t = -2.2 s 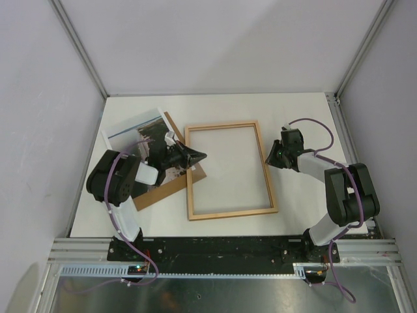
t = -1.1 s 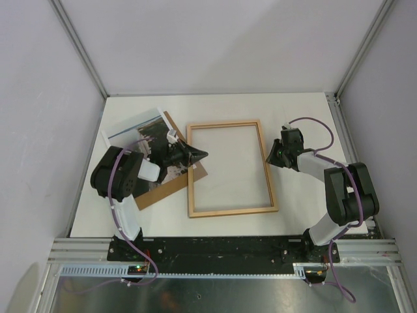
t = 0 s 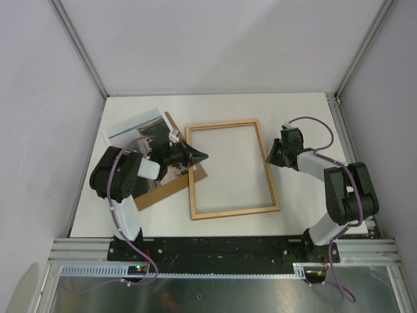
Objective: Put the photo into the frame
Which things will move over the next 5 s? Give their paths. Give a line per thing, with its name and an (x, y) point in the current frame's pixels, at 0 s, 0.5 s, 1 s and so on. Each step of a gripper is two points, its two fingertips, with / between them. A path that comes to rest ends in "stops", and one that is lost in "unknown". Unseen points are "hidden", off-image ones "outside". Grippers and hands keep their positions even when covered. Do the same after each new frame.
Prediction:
robot's left gripper: (208, 156)/(208, 156) (210, 151)/(210, 151) (211, 149)/(211, 149) (211, 155)/(213, 151) (209, 159)/(214, 152) (206, 158)/(213, 150) (200, 160)/(209, 153) (205, 157)/(207, 155) stops
robot's right gripper: (267, 161)/(269, 161) (267, 161)/(269, 161) (267, 160)/(269, 161) (267, 161)/(269, 161) (265, 161)/(268, 162) (265, 161)/(267, 162) (265, 162)/(267, 162) (265, 162)/(267, 162) (264, 162)/(266, 163) (264, 172)/(268, 173) (270, 172)/(277, 175)

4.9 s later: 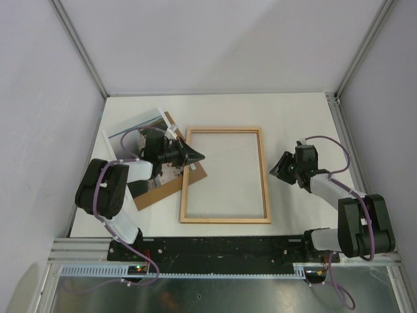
robot's right gripper: (270, 172)/(277, 176) (268, 171)/(270, 172) (266, 171)/(268, 172) (265, 170)/(266, 171) stops

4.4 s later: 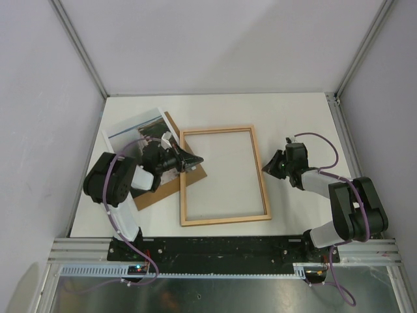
robot's left gripper: (203, 159)/(203, 159) (203, 159)/(203, 159) (202, 161)/(202, 161) (201, 164)/(201, 164) (201, 164)/(201, 164) (202, 163)/(202, 163) (200, 165)/(202, 161) (198, 166)/(202, 160) (195, 166)/(202, 158) (191, 165)/(201, 157) (187, 165)/(199, 157)

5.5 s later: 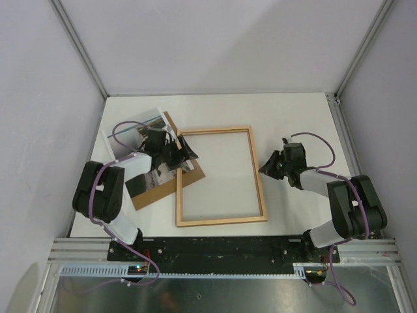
wooden picture frame: (218, 176) (218, 176) (218, 176) (218, 176) (219, 176) (223, 175) (239, 172) (258, 169) stops
robot's left gripper: (184, 165)/(197, 157) (181, 163)/(194, 156) (174, 161)/(189, 155) (175, 161)/(183, 159) (177, 163)/(180, 162) (182, 161)/(183, 161) (200, 157)/(201, 157) (220, 156)/(221, 155) (217, 153)/(230, 151) (144, 152)/(156, 140) (115, 176)/(126, 161)
robot's right gripper: (260, 170)/(261, 171) (260, 171)/(261, 171) (260, 171)/(261, 171) (260, 170)/(261, 171) (259, 170)/(261, 171) (262, 171)/(263, 172) (268, 162)/(269, 163) (272, 162)/(274, 162) (267, 164)/(273, 166) (222, 158)/(231, 158) (193, 159)/(205, 156)

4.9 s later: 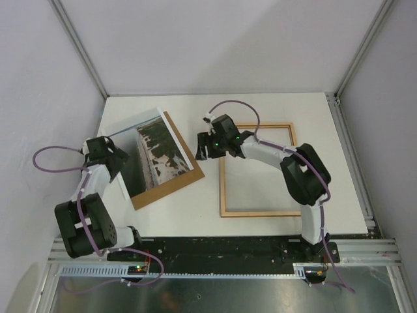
robot's left gripper: (115, 173)/(126, 159) (112, 175)/(125, 160) (110, 173)/(124, 159) (118, 168)/(127, 158) (121, 165)/(126, 160) (123, 156)/(126, 152) (121, 163)/(124, 161) (118, 163)/(119, 162) (116, 160)/(116, 160) (110, 144)/(110, 144) (108, 150)/(119, 140)
robot's right gripper: (197, 158)/(208, 156) (189, 161)/(202, 157) (191, 162)/(204, 159) (187, 161)/(199, 157) (184, 158)/(196, 155) (184, 159)/(196, 156) (184, 159)/(196, 156) (184, 160)/(196, 156) (184, 160)/(196, 156) (186, 159)/(199, 156) (190, 156)/(204, 153)

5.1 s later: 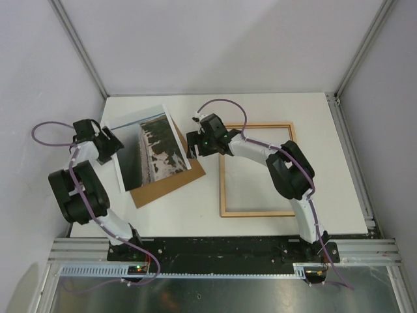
coastal landscape photo: (147, 147) (147, 147) (148, 146) (150, 145) (150, 143) (150, 144) (150, 145) (150, 145) (151, 145) (159, 151) (160, 151)
brown backing board: (155, 157) (155, 157) (155, 157) (156, 156) (156, 156) (156, 156) (156, 156) (156, 156) (157, 156) (159, 167) (160, 168)
robot's left gripper: (112, 158)/(123, 147) (110, 165)/(122, 154) (116, 163)/(125, 154) (120, 161)/(122, 159) (121, 156)/(121, 156) (120, 149)/(120, 149) (120, 153)/(124, 149) (119, 167)/(130, 154) (117, 162)/(128, 150) (126, 154)/(138, 143) (126, 151)/(138, 142)
robot's right gripper: (188, 157)/(201, 153) (184, 159)/(197, 155) (184, 155)/(196, 152) (182, 153)/(194, 150) (182, 153)/(194, 150) (183, 156)/(196, 152) (166, 162)/(182, 153) (178, 148)/(193, 142) (176, 142)/(189, 140) (183, 168)/(195, 169) (192, 145)/(206, 148)

